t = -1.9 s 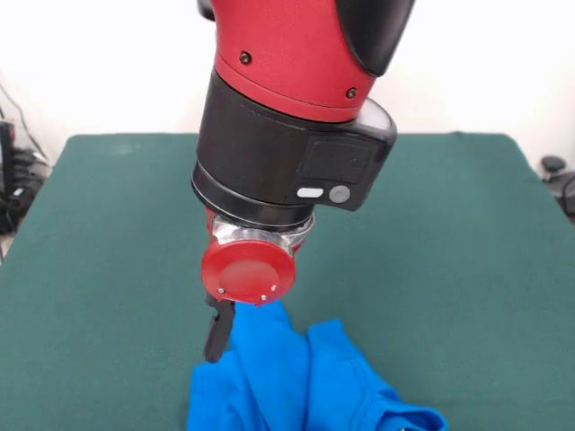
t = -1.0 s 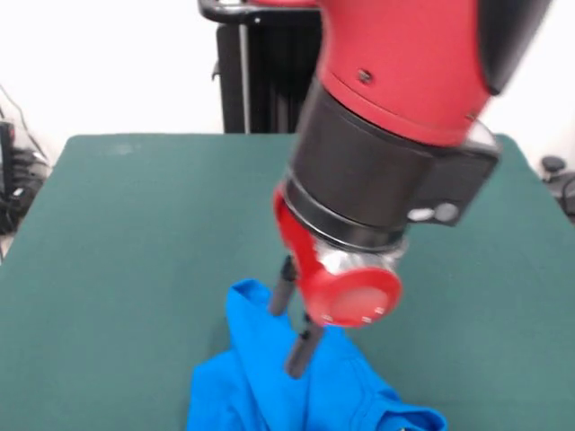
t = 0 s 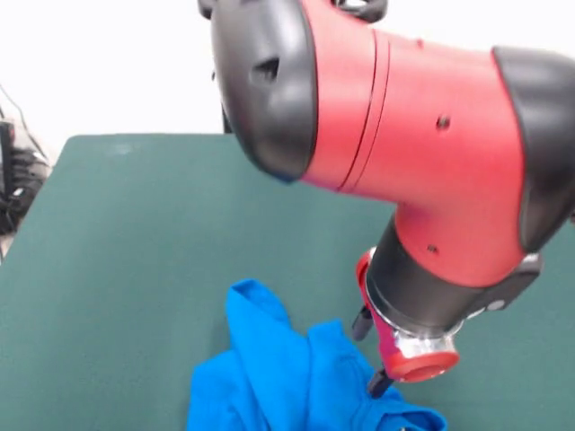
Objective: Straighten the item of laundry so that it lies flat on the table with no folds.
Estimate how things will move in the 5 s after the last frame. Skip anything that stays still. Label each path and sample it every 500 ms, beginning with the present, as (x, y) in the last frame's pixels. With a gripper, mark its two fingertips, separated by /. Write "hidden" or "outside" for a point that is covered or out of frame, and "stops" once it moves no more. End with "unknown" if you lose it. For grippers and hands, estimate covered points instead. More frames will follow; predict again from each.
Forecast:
gripper: (368, 388)/(356, 345) (374, 410)/(363, 370) (411, 422)/(398, 381) outside/(409, 397) outside/(424, 412) outside/(449, 423) outside/(425, 429) outside/(418, 429) outside/(421, 429) outside/(409, 410) outside/(401, 393)

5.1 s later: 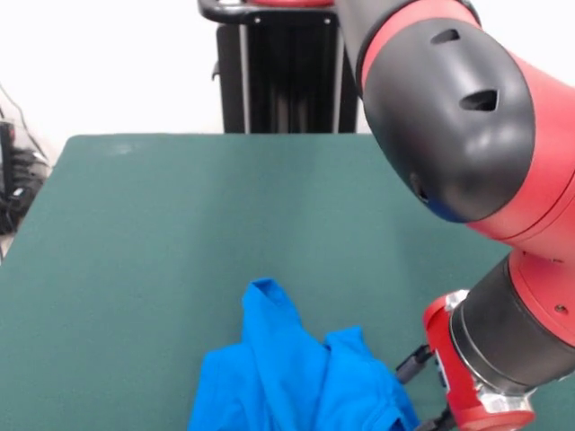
gripper: outside/(401, 390) (407, 429)/(395, 381) (404, 429)/(393, 382) (405, 406)/(405, 406) (420, 408)/(420, 408) (414, 429)/(408, 406) outside/(398, 415) outside outside outside/(368, 425) outside/(365, 423)

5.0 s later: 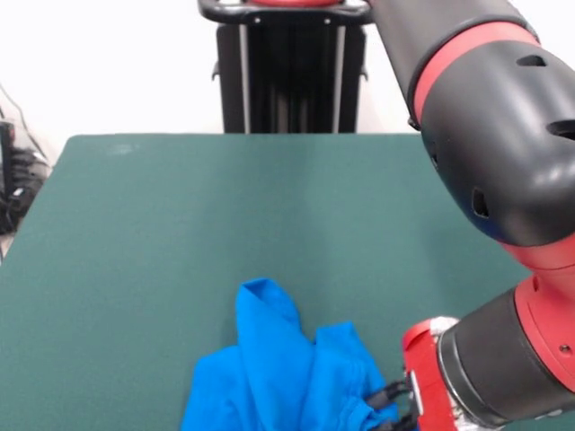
blue printed T-shirt: (289, 383) (298, 383) (314, 383) (404, 382) (442, 370) (474, 352) (494, 342) (512, 291) (454, 256) (438, 275) (427, 302)
gripper: outside/(355, 410) (379, 424)/(379, 424) (405, 427)/(405, 427) (506, 404)/(506, 404) (543, 337)/(543, 337) (555, 269)/(555, 269) (561, 251)/(561, 251) outside (500, 96)/(500, 96) (467, 122)/(467, 122) (445, 187)/(445, 187)

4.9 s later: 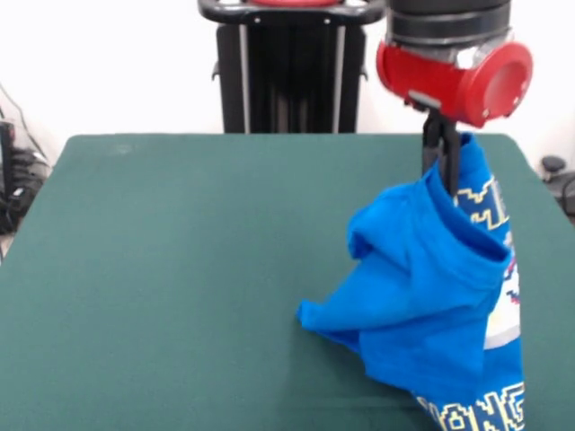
blue printed T-shirt: (431, 298) (409, 320) (402, 301) (432, 297) (468, 301) (486, 316) (459, 331) (405, 338) (354, 330) (339, 323) (342, 304)
gripper: (445, 187)/(445, 187) (384, 225)/(384, 225) (372, 193)/(372, 193) (436, 166)/(436, 166) (529, 178)/(529, 178) (535, 228)/(535, 228) (454, 280)/(454, 280) (373, 278)/(373, 278) (303, 252)/(303, 252) (289, 246)/(289, 246) (325, 224)/(325, 224)

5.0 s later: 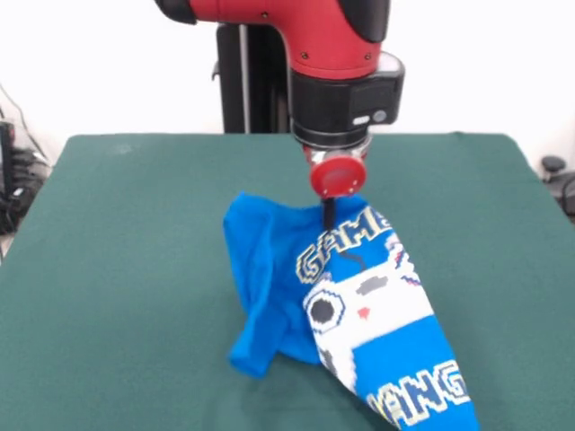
blue printed T-shirt: (342, 304) (325, 269) (338, 248) (340, 252) (332, 263) (309, 268) (304, 269) stops
gripper: (325, 224)/(325, 224) (348, 190)/(348, 190) (375, 169)/(375, 169) (378, 180)/(378, 180) (330, 200)/(330, 200) (275, 185)/(275, 185) (254, 165)/(259, 147) (294, 155)/(302, 134) (320, 185)/(322, 165) (327, 213)/(317, 193) (303, 212)/(303, 212)

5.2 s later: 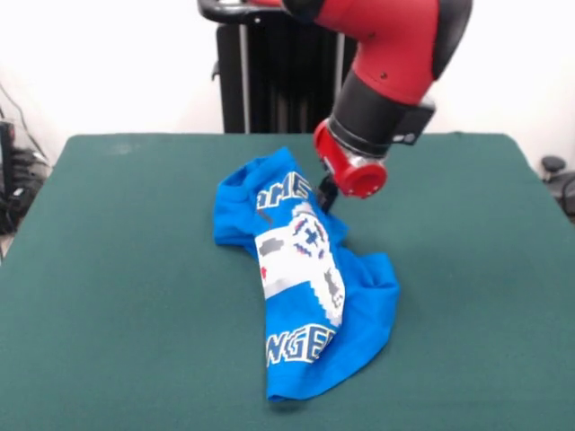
blue printed T-shirt: (304, 270) (328, 272) (374, 270) (410, 275) (426, 289) stops
gripper: (309, 215)/(309, 215) (401, 221)/(401, 221) (497, 194)/(497, 194) (550, 174)/(550, 174) (571, 167)/(561, 151) (567, 129)/(551, 105) (477, 122)/(458, 98) (373, 173)/(357, 147) (309, 251)/(297, 223) (276, 276)/(271, 248) (233, 224)/(235, 196)

